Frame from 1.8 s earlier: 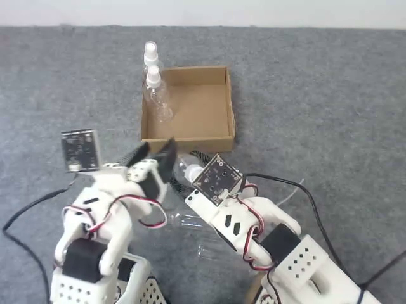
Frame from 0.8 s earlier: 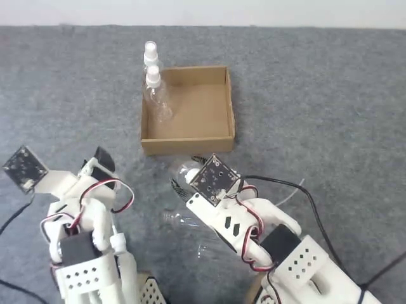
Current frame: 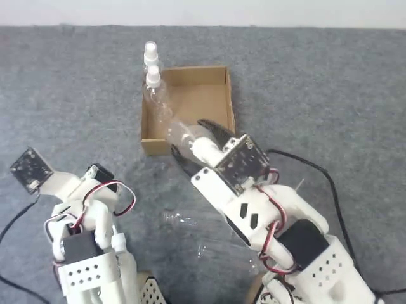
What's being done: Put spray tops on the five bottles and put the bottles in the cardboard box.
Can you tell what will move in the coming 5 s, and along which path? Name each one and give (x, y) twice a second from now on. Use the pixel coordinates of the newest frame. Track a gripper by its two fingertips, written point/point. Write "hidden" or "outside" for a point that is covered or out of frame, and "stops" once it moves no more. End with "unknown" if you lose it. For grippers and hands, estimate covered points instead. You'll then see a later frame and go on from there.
clear bottle with white spray top: (194, 143) (173, 128) hidden hidden hidden hidden hidden hidden hidden hidden hidden
left gripper: (88, 172)/(96, 165) (69, 171)/(77, 165) (63, 171)/(70, 165) (61, 167)/(68, 162) (60, 165)/(66, 160) stops
right gripper: (172, 145)/(197, 121) (155, 133)/(179, 112) (151, 129)/(173, 111) (153, 130)/(174, 114) (153, 131)/(174, 116) (153, 133)/(174, 117) (153, 133)/(174, 118) (151, 131)/(172, 116) (150, 131)/(173, 115) (152, 132)/(178, 113) (155, 132)/(183, 112)

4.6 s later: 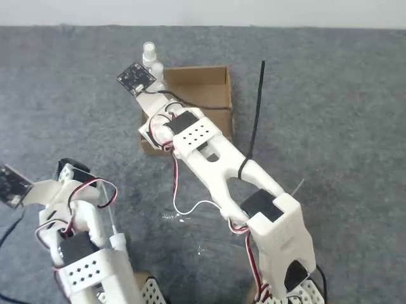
left gripper: (60, 165)/(66, 160) (59, 165)/(65, 158) (57, 166)/(63, 157) (56, 167)/(62, 156) (52, 168)/(58, 158) stops
right gripper: (152, 132)/(180, 113) (156, 132)/(183, 111) (160, 131)/(187, 110) (164, 130)/(191, 108) (179, 141)/(206, 119) (191, 154)/(218, 131) (188, 175)/(214, 151) (198, 194)/(223, 170) (206, 213)/(230, 188) (200, 236)/(222, 209) (193, 244)/(210, 213)

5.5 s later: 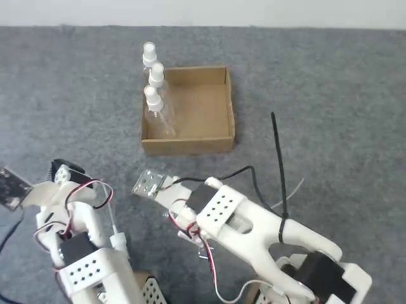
clear open bottle: (199, 221) (206, 211) (213, 206) hidden hidden hidden hidden hidden hidden hidden hidden
right gripper: (196, 238)/(211, 209) (203, 226)/(223, 201) (210, 220)/(232, 198) (207, 217)/(230, 196) (204, 212)/(226, 193) (205, 211)/(225, 193) (205, 212)/(224, 194) (204, 209)/(223, 191) (199, 201)/(218, 184) (194, 199)/(214, 181) (197, 202)/(218, 183)

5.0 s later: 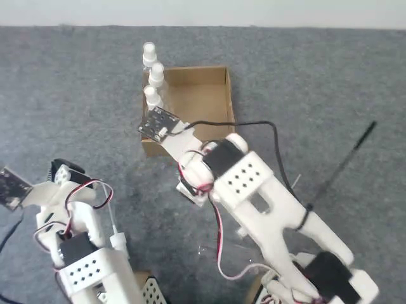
white spray top with tube: (114, 225) (114, 225) (114, 225) (114, 225) (114, 225) (114, 225) (112, 224) (100, 216) (89, 208) (70, 213) (57, 223)
left gripper: (51, 169)/(57, 160) (52, 169)/(58, 160) (62, 170)/(70, 163) (81, 186)/(91, 180) (93, 193)/(107, 189) (98, 205)/(117, 202) (100, 218)/(122, 214) (82, 213)/(103, 208) (64, 208)/(83, 201) (42, 211)/(58, 202) (29, 213)/(52, 195)
right gripper: (197, 202)/(218, 183) (213, 188)/(233, 170) (215, 185)/(236, 167) stops

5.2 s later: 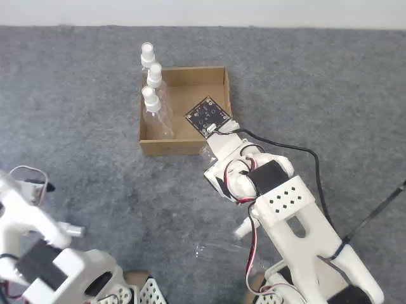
white spray top with tube: (55, 225) (55, 225) (55, 225) (55, 225) (55, 225) (55, 225) (55, 225) (55, 225) (55, 226) (53, 230) (52, 235)
left gripper: (27, 212)/(55, 189) (23, 217)/(51, 194) (23, 219)/(40, 205) (24, 219)/(43, 208) (28, 217)/(49, 209) (31, 211)/(54, 208) (38, 205)/(58, 212) (49, 206)/(64, 224) (57, 212)/(68, 234) (65, 216)/(74, 235) (73, 218)/(82, 231)

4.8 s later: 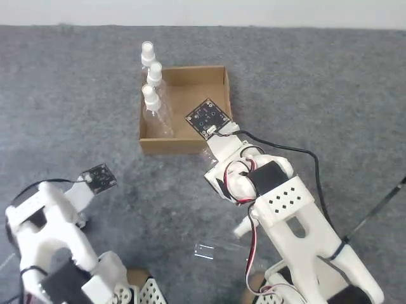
clear open bottle: (223, 174) (223, 174) (223, 174) (223, 174) (223, 174) (223, 174) (223, 174) (223, 172) (225, 170) (235, 163) (242, 157)
white spray top with tube: (49, 235) (56, 235) (68, 229) (83, 219) (98, 209) (110, 194) (121, 177) (115, 132) (108, 100) (108, 84) (115, 84)
left gripper: (69, 217)/(78, 231) (78, 219)/(87, 232) (86, 213)/(96, 224) (92, 202)/(106, 210) (97, 192)/(115, 195) (103, 173)/(119, 172) (108, 151)/(122, 147) (102, 111)/(114, 106) (89, 77)/(100, 69) (77, 60)/(91, 50) (77, 61)/(94, 50)
right gripper: (216, 186)/(237, 168) (216, 186)/(237, 168) (216, 186)/(237, 168) (216, 186)/(237, 168) (216, 186)/(237, 168) (215, 186)/(236, 168) (215, 185)/(236, 167) (211, 179)/(234, 161) (209, 171)/(233, 154) (216, 161)/(241, 144) (220, 153)/(247, 137)

